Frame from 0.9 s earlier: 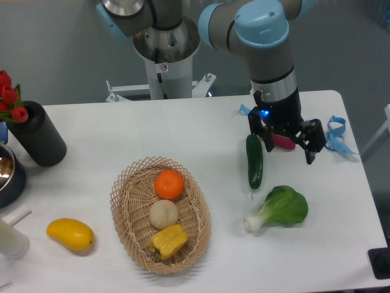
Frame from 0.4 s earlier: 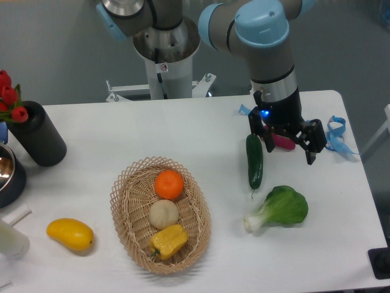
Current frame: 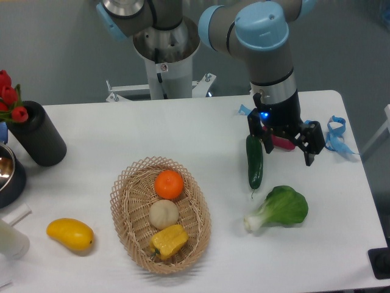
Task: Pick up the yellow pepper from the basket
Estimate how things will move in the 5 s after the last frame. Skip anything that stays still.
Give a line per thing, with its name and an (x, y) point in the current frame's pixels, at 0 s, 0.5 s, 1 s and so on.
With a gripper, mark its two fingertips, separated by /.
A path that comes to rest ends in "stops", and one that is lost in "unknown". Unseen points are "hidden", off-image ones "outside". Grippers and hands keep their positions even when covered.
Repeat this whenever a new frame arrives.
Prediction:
yellow bell pepper: (169, 242) (169, 242) (169, 242) (169, 242) (162, 237) (155, 234) stops
wicker basket: (160, 215) (160, 215) (160, 215) (160, 215) (155, 208) (150, 203) stops
orange fruit: (169, 184) (169, 184) (169, 184) (169, 184) (167, 180) (166, 176) (166, 176) hidden hidden hidden hidden
round beige bun: (163, 214) (163, 214) (163, 214) (163, 214) (158, 208) (154, 203) (154, 203) (154, 203) (154, 203) hidden hidden
gripper: (309, 162)/(272, 151) (301, 172)/(263, 161) (292, 189)/(254, 179) (264, 211)/(229, 196) (223, 225)/(194, 204) (213, 225)/(185, 203) (196, 219)/(169, 196) (175, 232)/(152, 207) (166, 237)/(145, 212) (164, 245)/(143, 219) (162, 244)/(141, 218)

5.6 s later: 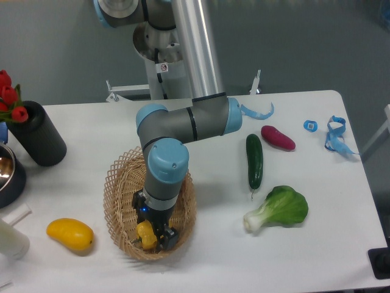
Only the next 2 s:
yellow bell pepper: (154, 234) (158, 228) (161, 223) (231, 209) (260, 198)
gripper: (160, 248)/(141, 222) (155, 242)/(144, 226) (161, 230)/(149, 217) (246, 214)/(227, 206) (273, 201)/(251, 195)

